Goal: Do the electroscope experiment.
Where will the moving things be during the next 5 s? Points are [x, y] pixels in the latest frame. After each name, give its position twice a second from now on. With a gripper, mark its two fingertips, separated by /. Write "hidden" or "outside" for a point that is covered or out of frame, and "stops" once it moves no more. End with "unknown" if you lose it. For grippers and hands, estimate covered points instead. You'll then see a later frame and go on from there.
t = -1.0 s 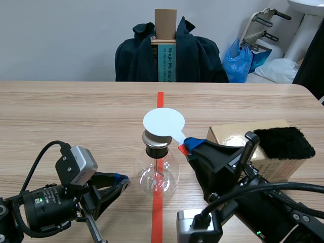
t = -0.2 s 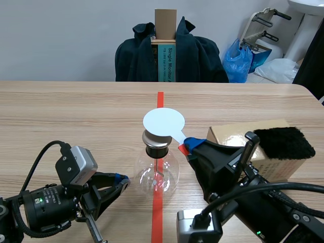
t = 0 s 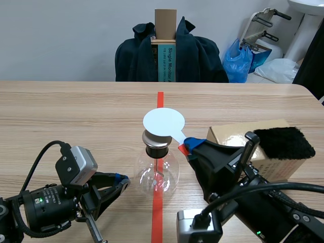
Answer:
round metal paddle with red-taped handle: [167, 127] [167, 127] [194, 116] [210, 111] [182, 121] [166, 128] [177, 122] [205, 113] [184, 122] [159, 132] [169, 127]
robot's right gripper: [186, 147]/[187, 147] [186, 147]/[187, 147] [207, 136]/[207, 135] [225, 130]/[225, 129] [198, 140]/[198, 139] [184, 149]/[184, 149] [192, 144]/[192, 143] [220, 131]/[220, 131] [209, 135]/[209, 134] [176, 156]/[176, 155] [175, 156]/[175, 156]

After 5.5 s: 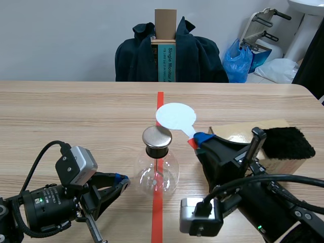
round metal paddle with red-taped handle: [178, 121] [208, 104] [251, 34] [278, 7] [262, 127] [252, 137] [245, 145] [242, 150] stops
robot's left gripper: [125, 179]/[125, 179] [116, 177]/[121, 184] [66, 151]/[95, 206] [60, 144]/[90, 211] stops
robot's right gripper: [197, 141]/[197, 140] [225, 131]/[225, 130] [266, 62]/[267, 61] [296, 37]/[297, 36] [277, 149]/[278, 149] [261, 160]/[261, 160] [255, 173]/[264, 154] [268, 198]/[282, 167] [280, 127]/outside [270, 63]/[301, 46] [264, 74]/[319, 55]

